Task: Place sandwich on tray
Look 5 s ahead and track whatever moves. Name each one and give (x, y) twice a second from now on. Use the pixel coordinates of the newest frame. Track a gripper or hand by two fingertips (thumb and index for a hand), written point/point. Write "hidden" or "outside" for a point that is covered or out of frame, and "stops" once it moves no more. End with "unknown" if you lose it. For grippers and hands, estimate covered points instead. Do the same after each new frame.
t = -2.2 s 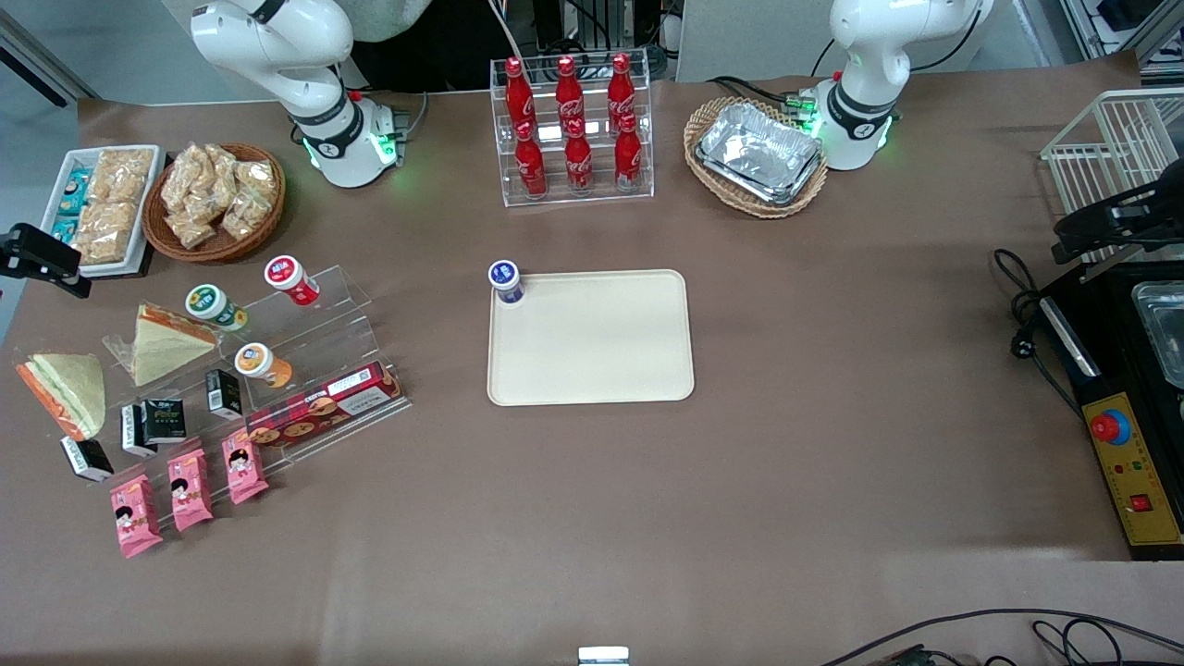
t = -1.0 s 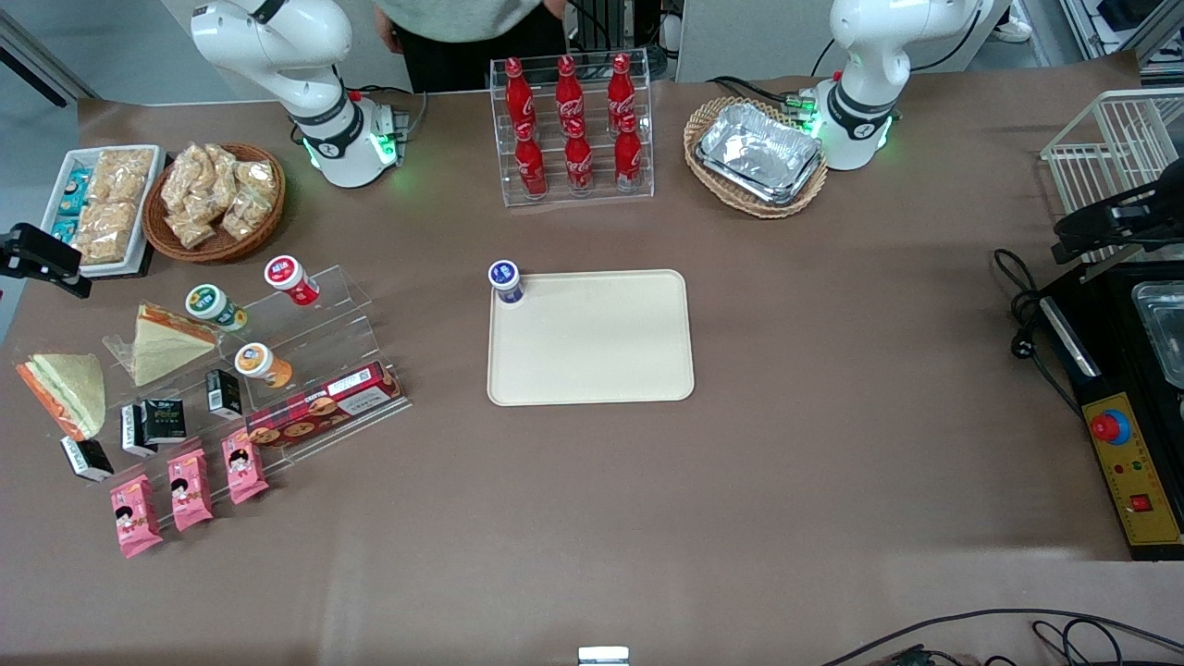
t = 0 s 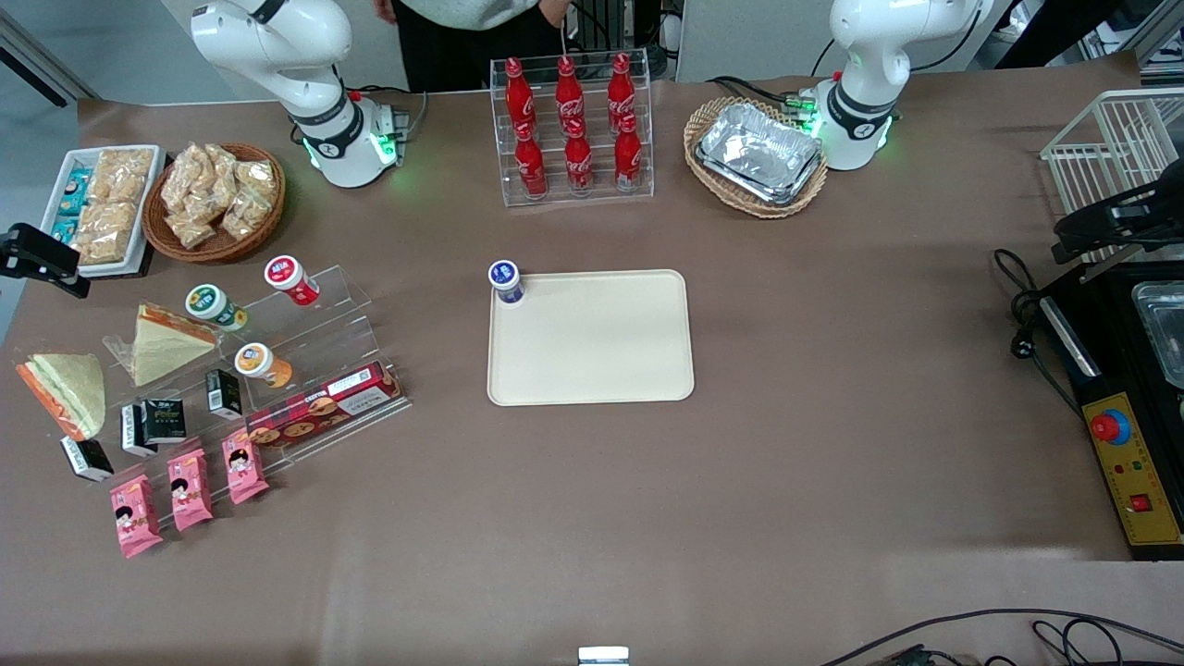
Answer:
left gripper: (89, 292)/(81, 272) (71, 292)/(63, 272) (25, 285)/(18, 269) (16, 299)/(8, 285) (24, 320)/(13, 307) (31, 341)/(19, 330) (48, 358)/(35, 346) (64, 364)/(50, 354) (78, 365)/(54, 359) (90, 367)/(43, 374) (81, 374)/(42, 381)
hand of person in grey sweater on the left: (394, 17)/(390, 26) (232, 51)/(220, 62) (155, 83)/(146, 97) (153, 82)/(148, 97) (168, 70)/(167, 86) (182, 57)/(185, 75) (186, 56)/(190, 72) (186, 58)/(190, 73) (190, 61)/(193, 78) (194, 68)/(195, 83) (183, 69)/(185, 81)
hand of person in grey sweater on the right: (546, 17)/(555, 28) (442, 18)/(458, 29) outside outside outside outside outside outside outside outside outside

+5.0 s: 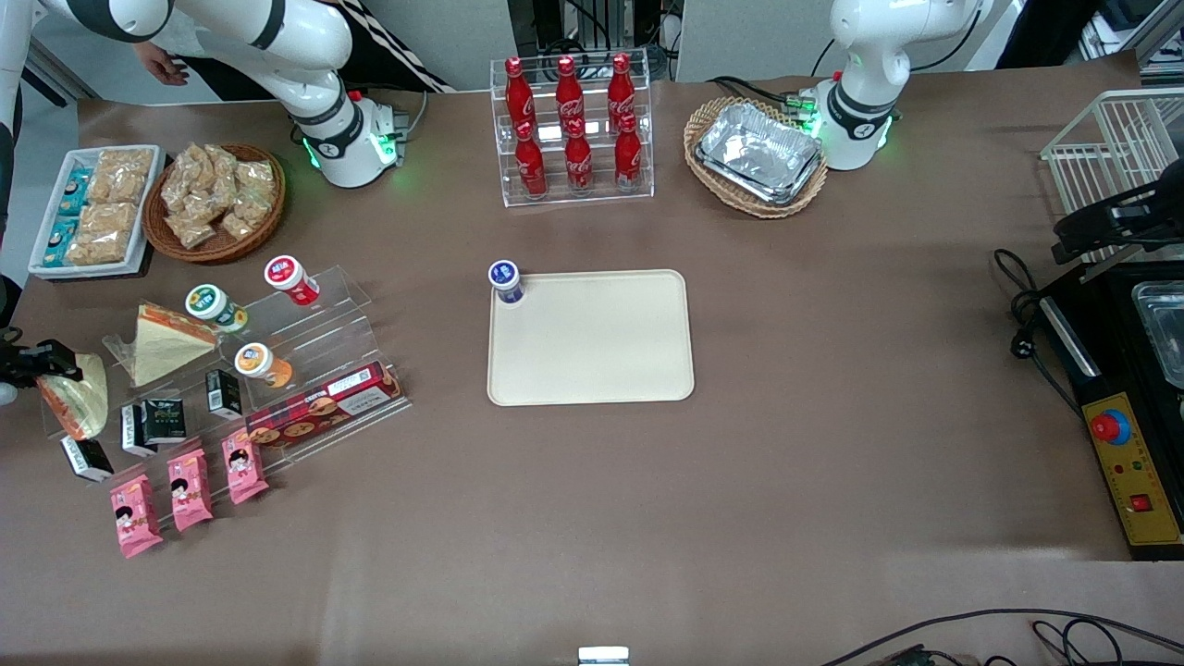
wrapped triangular sandwich: (76, 394) (53, 386) (42, 371) (84, 342) (203, 320) (344, 302) (470, 317) (566, 335) (585, 350) (594, 353) (596, 353)
left gripper: (81, 374)/(43, 381) (53, 366)/(18, 374) (39, 349)/(4, 357) (80, 315)/(40, 322) (195, 284)/(159, 298) (335, 262)/(306, 283) (470, 284)/(443, 305) (571, 318)/(550, 332) (592, 339)/(575, 353) (601, 345)/(588, 359) (602, 345)/(591, 360)

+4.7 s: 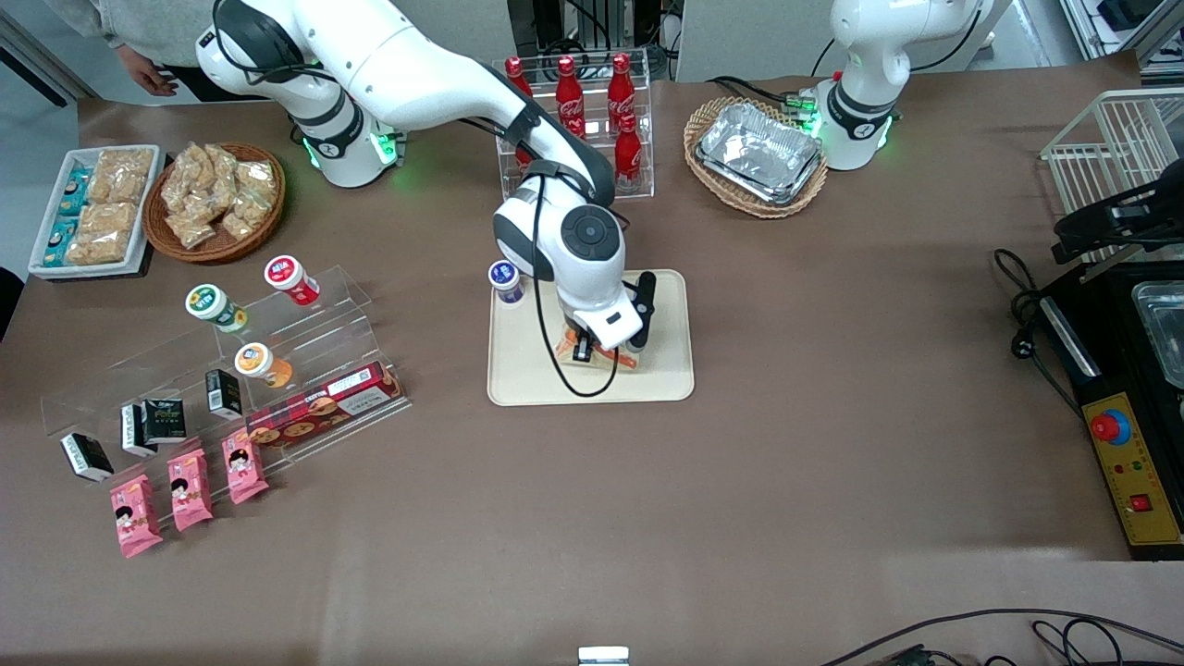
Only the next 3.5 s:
wrapped triangular sandwich: hidden hidden hidden hidden hidden (36, 323) (167, 347) (170, 352)
left gripper: (603, 342)/(592, 357) (601, 347)/(590, 362) (594, 356)/(578, 372) (586, 366)/(565, 383) (578, 375)/(552, 393) (481, 379)/(453, 396) (319, 353)/(286, 375) (191, 329)/(157, 353)

